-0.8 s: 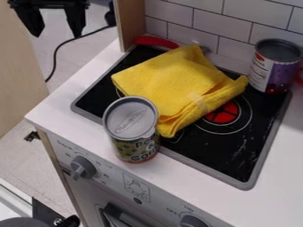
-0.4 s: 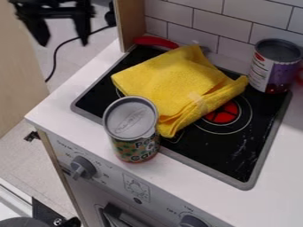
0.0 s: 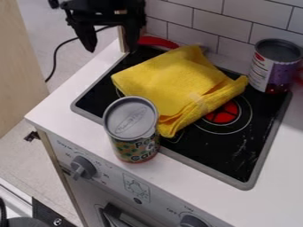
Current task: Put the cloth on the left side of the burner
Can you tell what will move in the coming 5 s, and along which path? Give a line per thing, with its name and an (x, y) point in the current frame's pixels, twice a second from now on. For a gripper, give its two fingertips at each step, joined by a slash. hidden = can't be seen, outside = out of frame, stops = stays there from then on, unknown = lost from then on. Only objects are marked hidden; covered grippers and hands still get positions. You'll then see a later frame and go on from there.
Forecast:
yellow cloth: (177, 88) (177, 88) (177, 88) (176, 87) (172, 87) (168, 86) (157, 82) (138, 76) (127, 74) (128, 74) (131, 74)
black robot gripper: (91, 52)/(133, 52) (139, 70)/(166, 73) (160, 83)/(172, 85) (165, 91)/(172, 92) (163, 92)/(170, 93) (160, 91)/(167, 91) (151, 90)/(158, 89) (132, 85)/(139, 84) (120, 84)/(127, 82) (125, 71)/(132, 70) (138, 67)/(146, 66)

